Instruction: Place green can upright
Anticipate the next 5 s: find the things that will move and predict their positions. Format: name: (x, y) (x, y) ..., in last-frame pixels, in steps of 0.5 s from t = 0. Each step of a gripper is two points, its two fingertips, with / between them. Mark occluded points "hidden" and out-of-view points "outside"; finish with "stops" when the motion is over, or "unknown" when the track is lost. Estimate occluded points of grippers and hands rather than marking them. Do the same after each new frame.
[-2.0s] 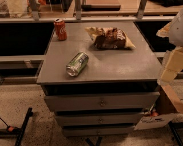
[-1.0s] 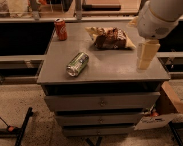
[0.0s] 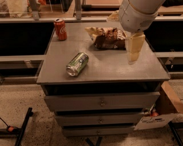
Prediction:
robot gripper: (131, 64)/(107, 20) (125, 63)/(97, 25) (117, 62)/(83, 34) (109, 62)/(73, 41) (103, 63)/(67, 46) (98, 64)/(63, 51) (95, 67)/(61, 55) (92, 69)/(62, 58) (87, 71)/(68, 62) (85, 70)/(69, 62) (84, 69)/(69, 62)

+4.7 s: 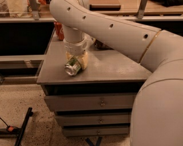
green can: (76, 63) (76, 63) (75, 59) (74, 52) (75, 48) (75, 48) (74, 45) (71, 42) (67, 40) (68, 38) (71, 37)
robot gripper: (84, 69)/(69, 62) (84, 69)/(69, 62) (83, 64)/(67, 58) (82, 56)/(65, 53) (85, 51)/(66, 51) (84, 50)/(66, 50) (83, 46)/(64, 48) (79, 40)/(61, 46) (71, 36)/(56, 45) (71, 34)/(57, 44) (73, 33)/(60, 43)

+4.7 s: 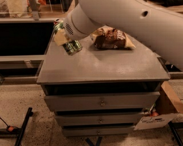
green can: (68, 38) (72, 37) (77, 36) (81, 35) (88, 34) (97, 34) (98, 35) (96, 38) (95, 42) (95, 46) (95, 49)
robot gripper: (71, 34)/(57, 44) (74, 33)/(61, 42) (77, 32)/(65, 41) (81, 31)/(70, 40) (87, 30)/(78, 38) (94, 29)/(87, 37) (95, 30)/(89, 39) (93, 32)/(88, 41) (93, 36)/(87, 44) (93, 40)/(87, 48) (93, 42)/(88, 51)

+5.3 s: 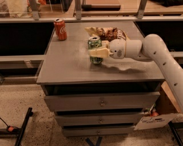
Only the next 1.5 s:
green can: (96, 50) (97, 53) (97, 54) (97, 54)
robot gripper: (93, 43)/(88, 53) (95, 42)/(89, 58) (98, 39)/(93, 59) (103, 37)/(98, 59)

